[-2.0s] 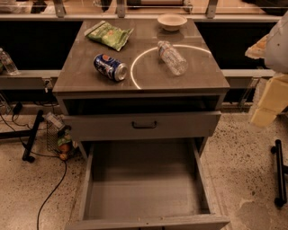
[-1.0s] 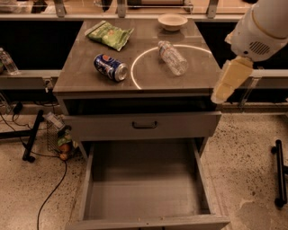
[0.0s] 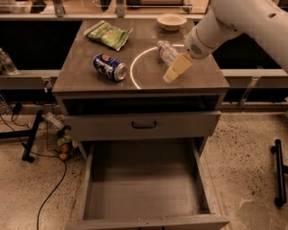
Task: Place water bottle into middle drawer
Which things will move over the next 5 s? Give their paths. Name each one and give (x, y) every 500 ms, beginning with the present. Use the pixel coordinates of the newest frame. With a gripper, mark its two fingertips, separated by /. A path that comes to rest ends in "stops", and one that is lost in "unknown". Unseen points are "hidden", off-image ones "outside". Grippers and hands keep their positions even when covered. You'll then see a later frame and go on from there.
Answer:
clear plastic water bottle: (172, 58) (170, 56) (168, 54) (166, 49) (165, 42) (194, 41) (223, 40) (223, 52) (222, 88) (214, 125) (201, 150)
robot gripper with yellow fingers: (166, 80)/(185, 37) (164, 76)/(180, 45) (163, 71)/(176, 53) (166, 63)/(175, 46) (169, 57)/(176, 40) (199, 58)/(208, 39) (229, 60)/(240, 38) (231, 72)/(240, 48) (237, 106)/(241, 79) (233, 141)/(228, 114) (223, 164)/(213, 139)

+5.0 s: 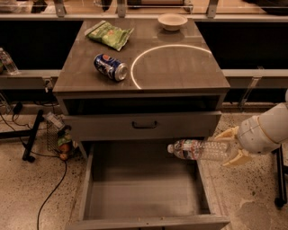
clear plastic water bottle: (201, 150) (196, 155) (183, 168) (173, 175) (166, 178) (160, 180) (155, 182) (157, 187) (159, 193) (160, 196) (160, 196)
robot gripper with yellow fingers: (223, 164)/(213, 139) (217, 170)/(208, 145) (202, 180)/(195, 158) (190, 186)/(183, 166) (182, 189)/(175, 170) (176, 191)/(170, 172) (170, 193)/(166, 175) (175, 200)/(169, 171) (181, 206)/(172, 167) (192, 206)/(183, 158) (213, 193)/(207, 141)

